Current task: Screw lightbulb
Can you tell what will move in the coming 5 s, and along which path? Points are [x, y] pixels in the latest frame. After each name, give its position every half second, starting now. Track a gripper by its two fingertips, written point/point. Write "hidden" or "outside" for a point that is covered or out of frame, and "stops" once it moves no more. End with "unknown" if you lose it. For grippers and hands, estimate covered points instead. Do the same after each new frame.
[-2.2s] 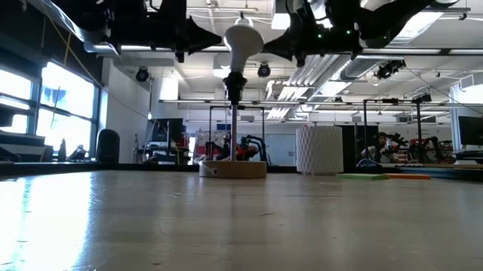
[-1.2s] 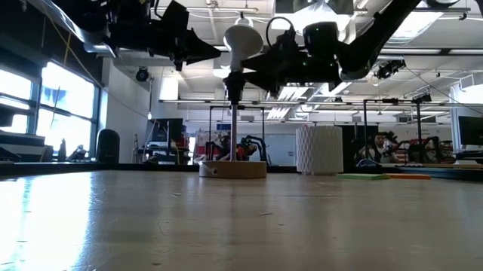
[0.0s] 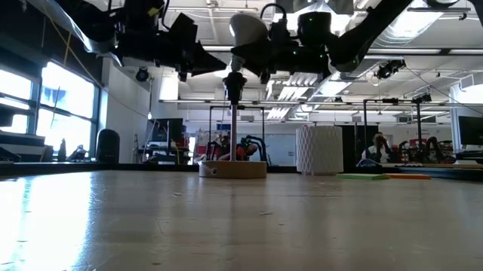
white light bulb: [246, 38] [268, 2] [311, 9] [320, 79] [294, 105] [269, 130] [243, 156] [244, 152] [242, 156] [248, 156] [255, 156]
robot's left gripper: [227, 67]/[227, 67] [225, 78]/[225, 78] [225, 78]/[225, 78] [227, 81]/[227, 81] [224, 82]/[224, 82] [205, 76]/[205, 76] [193, 81]/[193, 81] [191, 82]/[191, 82] [191, 82]/[191, 82] [189, 82]/[189, 82] [164, 64]/[164, 64]
robot's right gripper: [232, 53]/[232, 59] [257, 0]/[256, 8] [311, 19]/[309, 27] [330, 100]/[329, 107] [295, 141]/[296, 146] [255, 157]/[260, 160] [255, 180]/[263, 182] [254, 166]/[263, 169] [253, 158]/[262, 163] [263, 124]/[271, 131] [294, 68]/[299, 77]

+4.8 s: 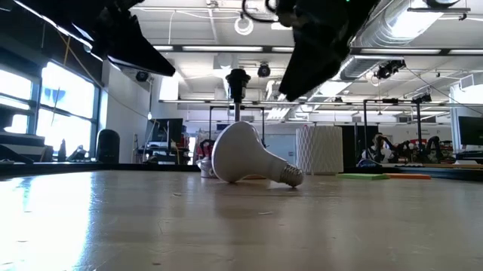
white light bulb: [251, 156] [263, 156] [280, 155] [297, 155] [308, 155] [317, 155] [326, 155] [332, 155] [326, 155] stops
robot's left gripper: [177, 74]/[177, 74] [144, 51]/[144, 51] [125, 68]/[125, 68] [138, 42]/[138, 42] [119, 61]/[119, 61] [119, 63]/[119, 63] [119, 64]/[119, 64] [118, 70]/[118, 70] [120, 63]/[120, 63] stops
robot's right gripper: [282, 96]/[289, 102] [335, 60]/[336, 71] [384, 16]/[369, 43] outside/[380, 22] [392, 24]/[374, 50] [388, 52]/[371, 75] [397, 51]/[379, 70] stops

